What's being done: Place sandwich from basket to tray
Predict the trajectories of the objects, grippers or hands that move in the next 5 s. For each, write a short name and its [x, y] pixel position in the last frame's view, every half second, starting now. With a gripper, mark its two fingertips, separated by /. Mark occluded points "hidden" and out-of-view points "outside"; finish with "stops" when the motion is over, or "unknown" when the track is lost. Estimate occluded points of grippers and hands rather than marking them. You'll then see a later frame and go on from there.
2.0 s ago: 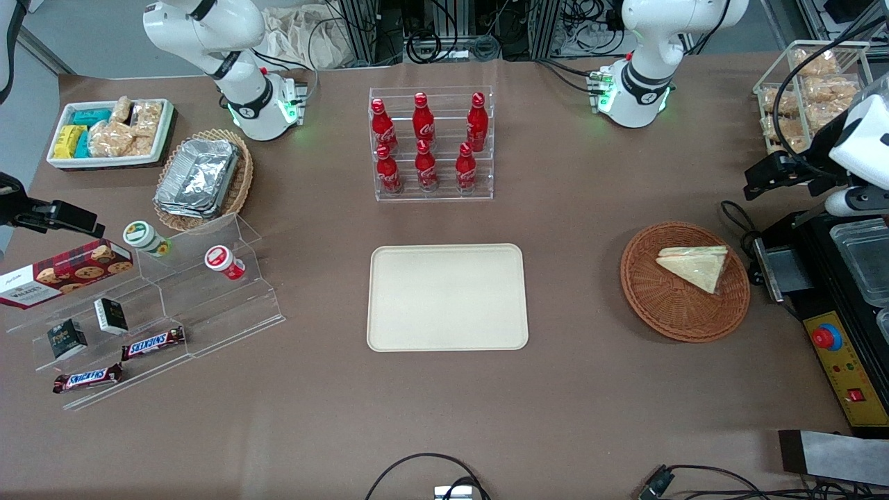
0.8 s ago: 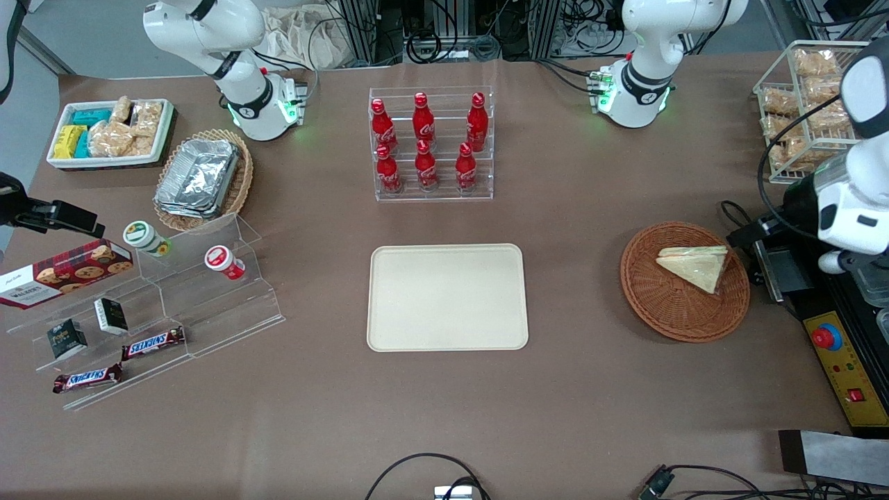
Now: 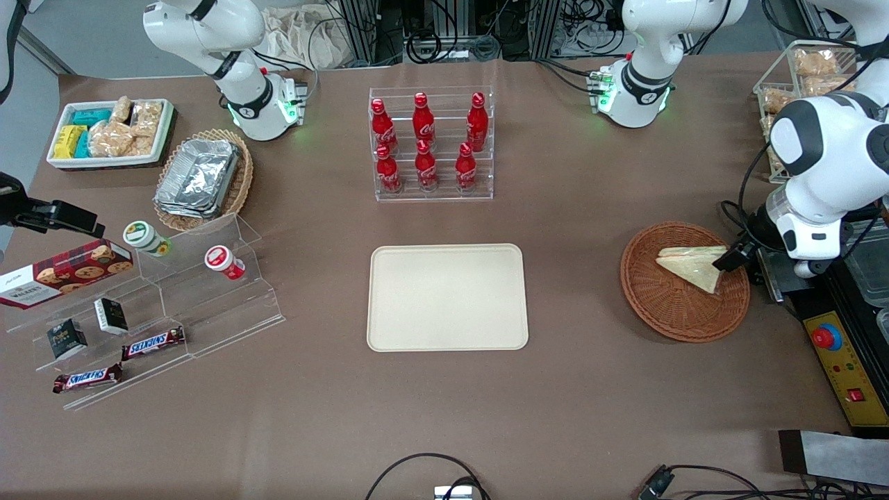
wrapped triangular sandwich: [697, 265] [697, 265] [697, 265] [697, 265] [697, 266] [696, 266] [695, 263] [685, 250] [645, 239] [592, 239] [544, 246]
gripper: [718, 266]/[740, 238] [718, 262]/[736, 234] [716, 259]/[733, 232] [713, 264]/[729, 237] [708, 266]/[721, 243] [709, 261]/[714, 253] [707, 262]/[711, 258] [699, 249]/[706, 246] [656, 234]/[664, 234] [596, 226]/[604, 226] [550, 235]/[558, 234]

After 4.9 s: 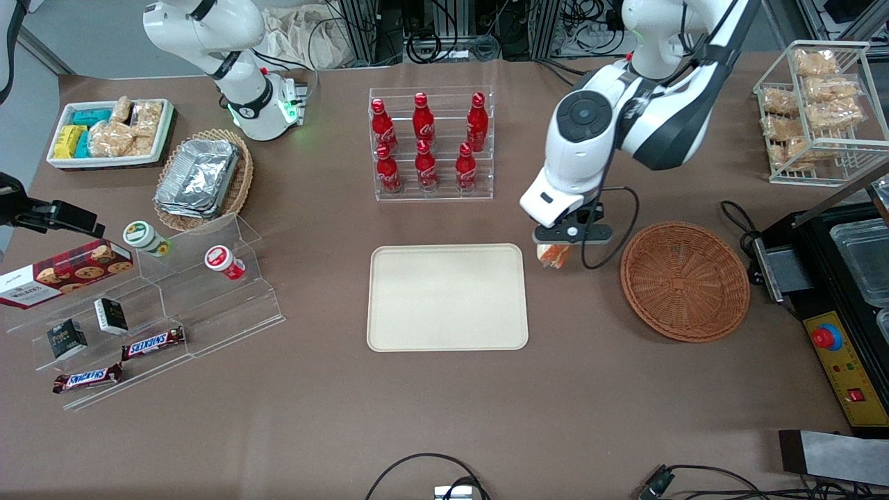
wrapped triangular sandwich: [553, 243] [518, 254] [508, 264] hidden hidden [497, 278] [496, 279] [496, 279] hidden [496, 279] [496, 279]
gripper: [560, 231]/[567, 231] [526, 244]/[533, 244] [515, 262]/[522, 262] [507, 271]/[513, 271] [506, 278]/[512, 278] [503, 279]/[510, 279] [495, 278]/[501, 278] [485, 281]/[512, 279] [497, 293]/[527, 289] [524, 306]/[564, 293] [586, 318]/[631, 295]

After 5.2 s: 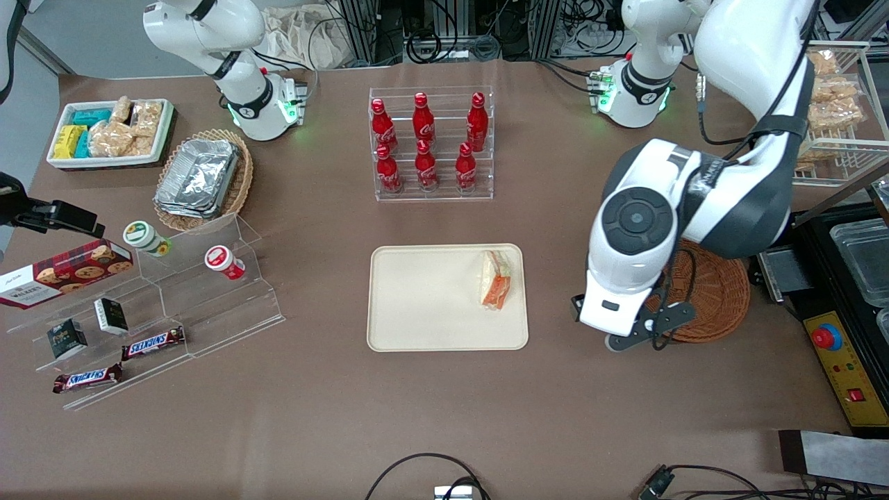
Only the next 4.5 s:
gripper: [591, 314]/[637, 293] [641, 299]/[693, 283] [697, 270]/[753, 259] [738, 225]/[799, 216] [779, 182]/[844, 180] [760, 163]/[825, 164] [773, 155]/[838, 155] [769, 158]/[832, 154] [764, 159]/[826, 153] [751, 158]/[810, 155]

